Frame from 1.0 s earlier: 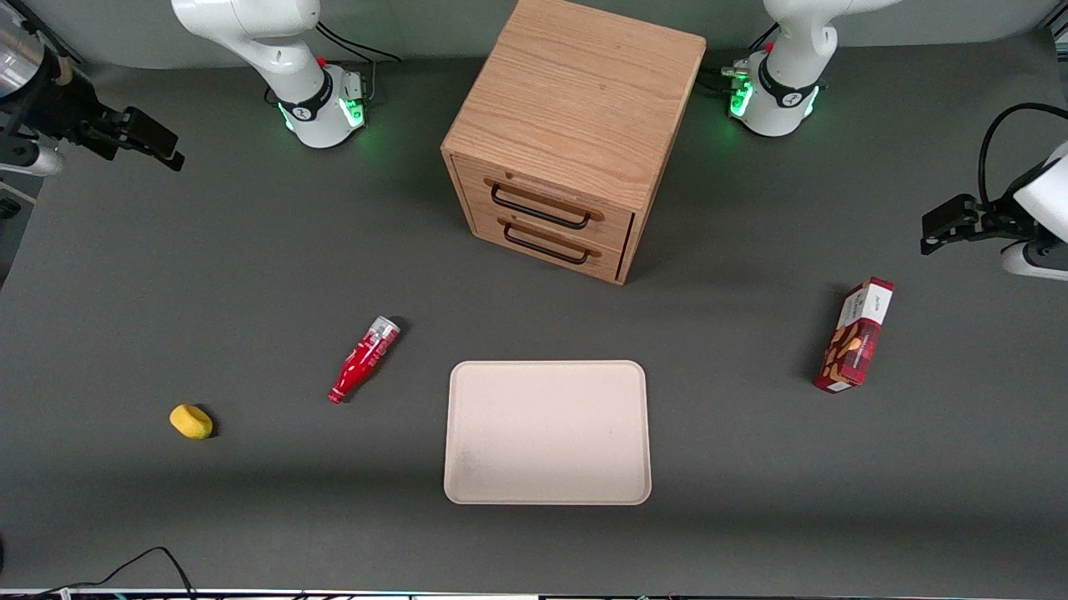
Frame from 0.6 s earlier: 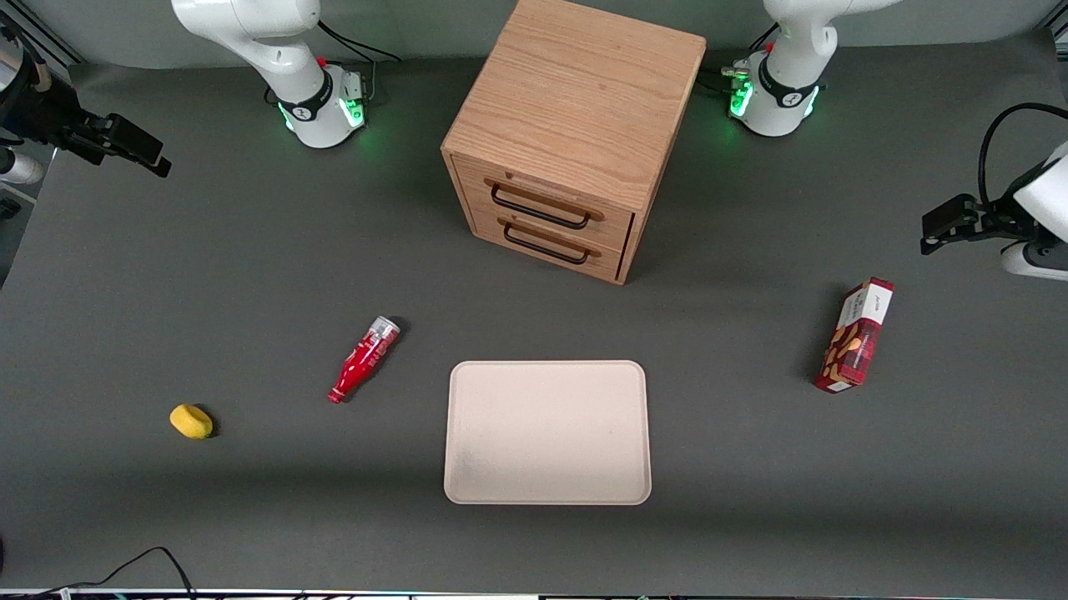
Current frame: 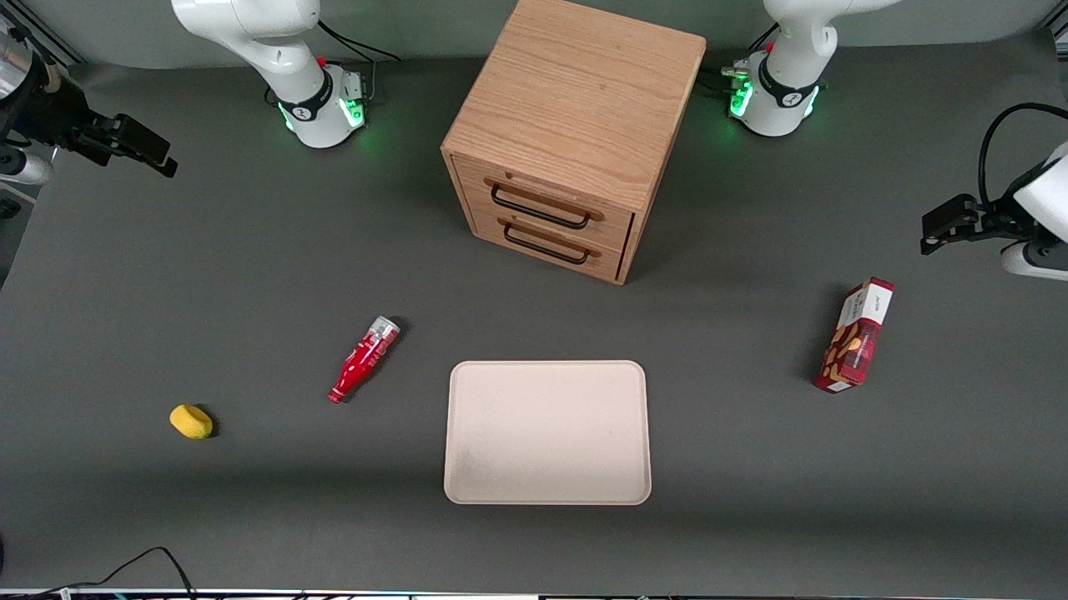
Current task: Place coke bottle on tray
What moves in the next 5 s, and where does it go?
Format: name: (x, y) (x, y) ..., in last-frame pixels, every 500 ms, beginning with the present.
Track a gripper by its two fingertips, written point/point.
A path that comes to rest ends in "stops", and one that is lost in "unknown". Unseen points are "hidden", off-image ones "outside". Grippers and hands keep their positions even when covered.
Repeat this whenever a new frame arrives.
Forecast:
red coke bottle: (365, 357) (365, 357) (365, 357) (365, 357) (363, 358) (347, 355) (332, 352) (401, 369) (451, 420) (463, 421) (463, 423)
gripper: (111, 160)/(172, 170) (186, 201)/(243, 220) (308, 310)/(346, 341) (344, 343)/(374, 374) (359, 347)/(384, 372) (362, 352)/(380, 368) (320, 343)/(351, 350) (387, 364)/(420, 362) (444, 416)/(470, 415) (457, 416)/(483, 415) (449, 420)/(477, 418)

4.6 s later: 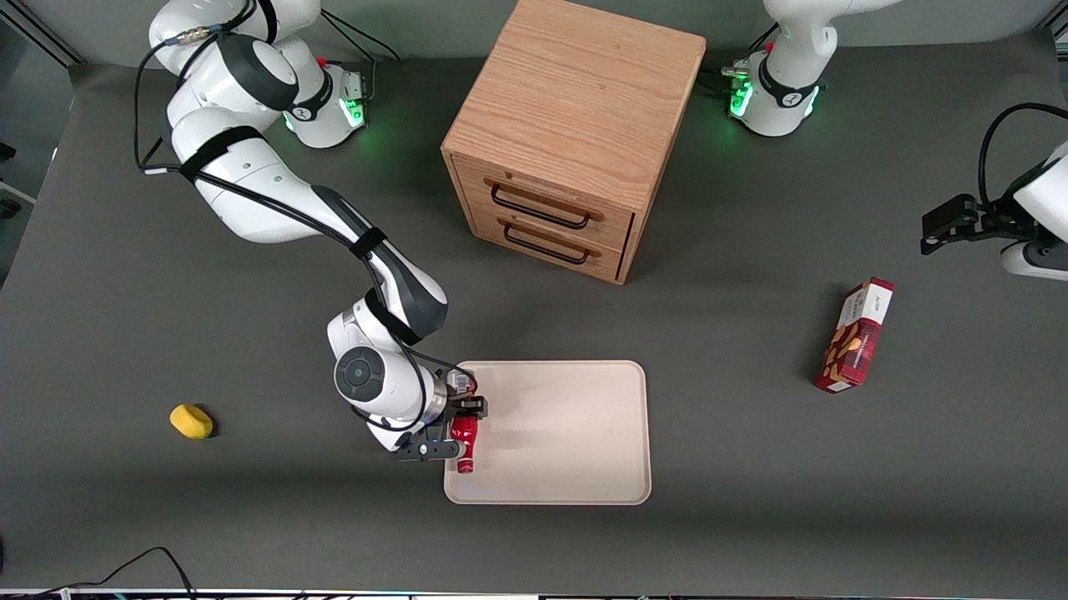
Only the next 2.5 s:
gripper: (455, 417)/(480, 415) (444, 421)/(479, 419) (433, 428)/(477, 426) (323, 379)/(382, 379) (158, 250)/(226, 260) (109, 182)/(171, 196)

